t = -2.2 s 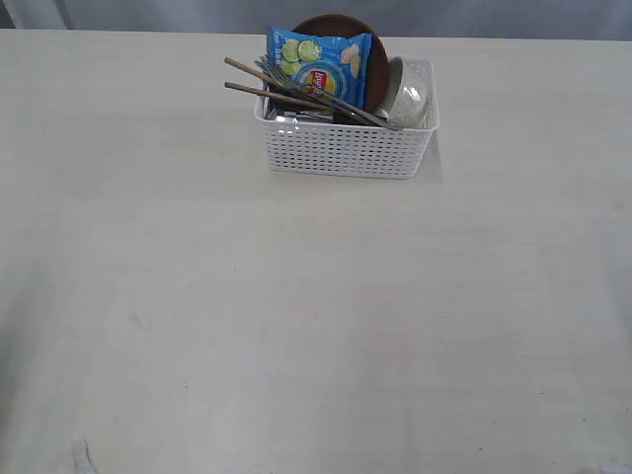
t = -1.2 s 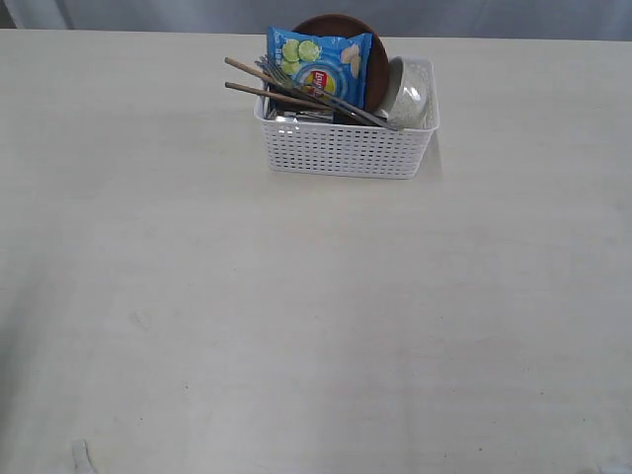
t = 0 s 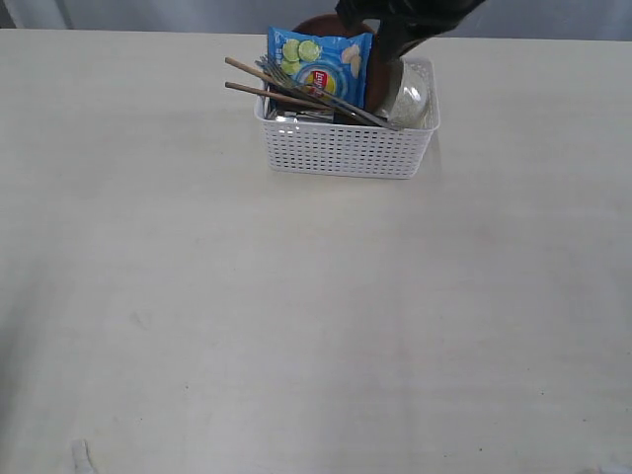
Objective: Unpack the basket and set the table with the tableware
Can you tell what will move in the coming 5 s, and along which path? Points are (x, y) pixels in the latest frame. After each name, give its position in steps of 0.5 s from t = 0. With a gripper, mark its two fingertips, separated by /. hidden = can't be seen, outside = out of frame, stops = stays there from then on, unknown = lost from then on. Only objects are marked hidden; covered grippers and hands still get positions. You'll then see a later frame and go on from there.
silver fork: (327, 96) (327, 96) (327, 96) (300, 94) (266, 92) (233, 89) (133, 200) (121, 247) (133, 258) (137, 269) (140, 279)
robot's right gripper: (381, 55)/(381, 55) (307, 78)/(328, 72) (304, 59)/(330, 50) (309, 108)/(329, 100) (316, 64)/(319, 63) (220, 85)/(223, 85) (124, 219)/(128, 218) (98, 236)/(103, 236) (146, 264)/(150, 264) (155, 281)/(159, 281) (149, 280)/(153, 280)

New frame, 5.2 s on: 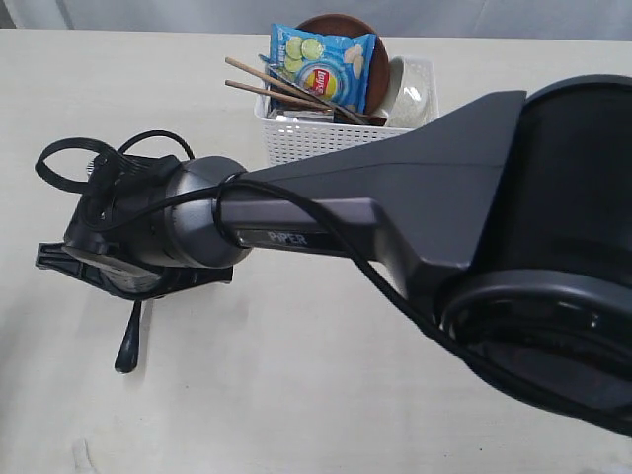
silver fork: (141, 283) (134, 283) (132, 283) (143, 284) (155, 285) (157, 289) (156, 289) (155, 289) (156, 289) (160, 289) (164, 289)
robot's right gripper: (145, 279)/(148, 280) (135, 288)/(138, 288) (136, 289)/(139, 289) (147, 289)/(151, 289) (163, 287)/(167, 287) (134, 294)/(183, 294) (133, 312)/(186, 313) (128, 309)/(182, 309) (153, 284)/(203, 278) (164, 272)/(213, 267) (159, 220)/(173, 217)

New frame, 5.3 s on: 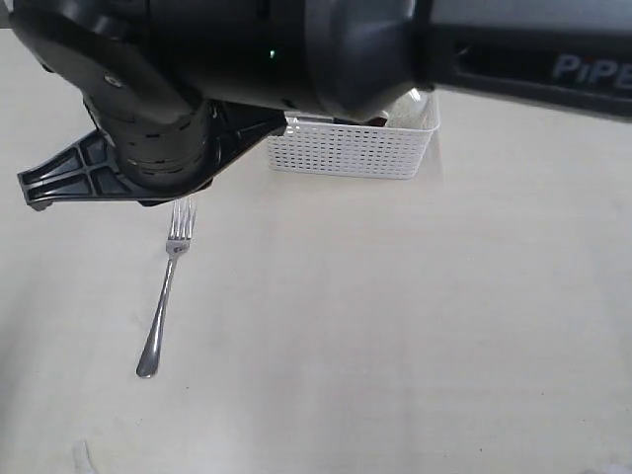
silver table knife: hidden hidden (316, 94) (316, 94) (316, 94) (316, 94) (314, 93) (313, 91) (313, 86) (317, 74) (321, 55)
wooden chopstick: hidden hidden (298, 101) (298, 101) (298, 101) (298, 101) (296, 98) (294, 93) stops
robot's right gripper: (171, 189)/(171, 189) (168, 285)/(257, 229) (275, 182)/(336, 128) (338, 45)/(346, 36) (335, 66)/(344, 60) (314, 78)/(338, 65) (299, 106)/(324, 90) (310, 100)/(335, 85) (313, 106)/(337, 92) (321, 95)/(326, 92) (314, 38)/(318, 36)

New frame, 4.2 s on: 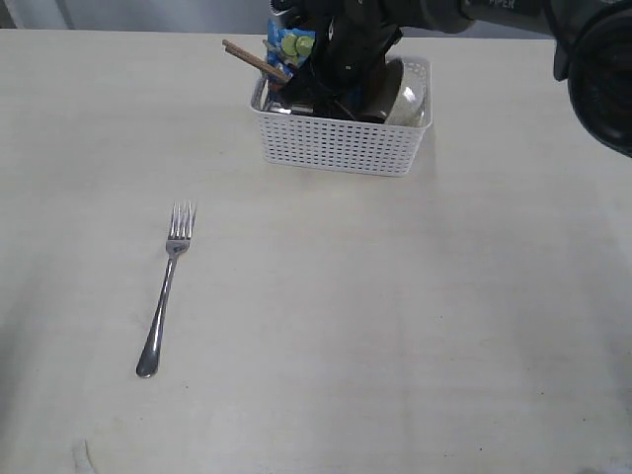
silver table knife: (313, 84) (320, 68) (318, 43) (227, 89) (80, 185) (112, 248) (122, 269) (129, 277) (137, 279) stops
robot's right gripper: (323, 102)/(329, 98) (315, 70)/(319, 68) (310, 20)/(314, 18) (255, 39)/(260, 40) (79, 171)/(86, 173) (112, 237)/(118, 240) (122, 257)/(128, 259) (129, 266)/(134, 268) (136, 269)/(141, 271) (138, 267)/(143, 269) (129, 264)/(151, 273)

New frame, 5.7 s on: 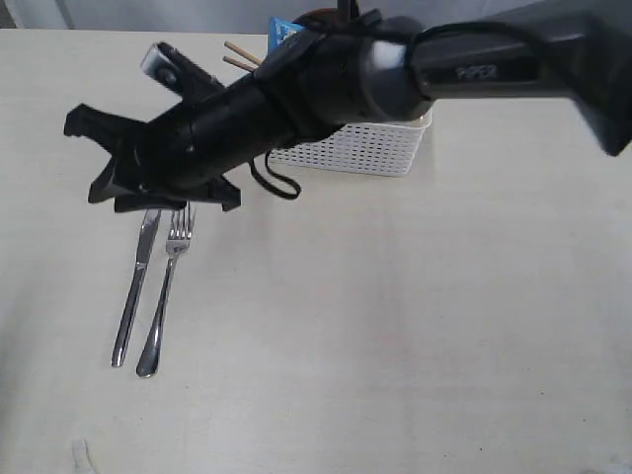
wooden chopstick: (290, 82) (290, 82) (290, 82) (292, 82) (295, 80) (304, 71) (315, 51) (323, 32) (340, 23) (355, 17) (404, 8)
wooden chopstick: (293, 88) (293, 88) (293, 88) (295, 87) (297, 83) (305, 73) (317, 55) (326, 40) (346, 52) (349, 101) (334, 140)
white perforated basket: (341, 116) (341, 116) (341, 116) (341, 114) (343, 111) (336, 117) (324, 127) stops
pale ceramic bowl: hidden hidden (399, 96) (399, 94) (399, 91) (381, 105) (353, 127) stops
robot's right gripper: (93, 195)/(119, 206) (222, 76)/(245, 76) (280, 44)/(298, 34) (267, 94)/(297, 71) (275, 99)/(304, 83) (285, 91)/(300, 81) (288, 30)/(291, 29) outside outside outside outside

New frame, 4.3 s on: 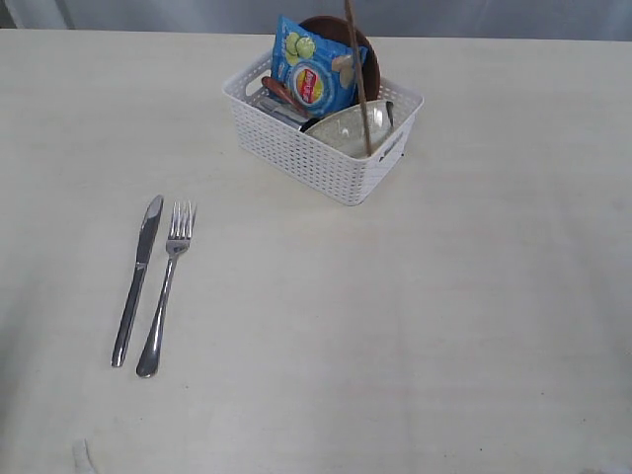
wooden chopstick: (350, 20) (363, 12) (464, 3) (482, 109) (501, 215) stops
wooden chopstick: (358, 75) (334, 140) (334, 140) (334, 140) (334, 140) (334, 140) (329, 143) (323, 140) stops
robot's right gripper: outside outside outside (497, 141)/(501, 142) (483, 194)/(496, 196) (436, 49)/(464, 50) (329, 161)/(340, 133) (327, 161)/(339, 134) (320, 124)/(320, 124) (337, 130)/(337, 130) (322, 171)/(336, 132)

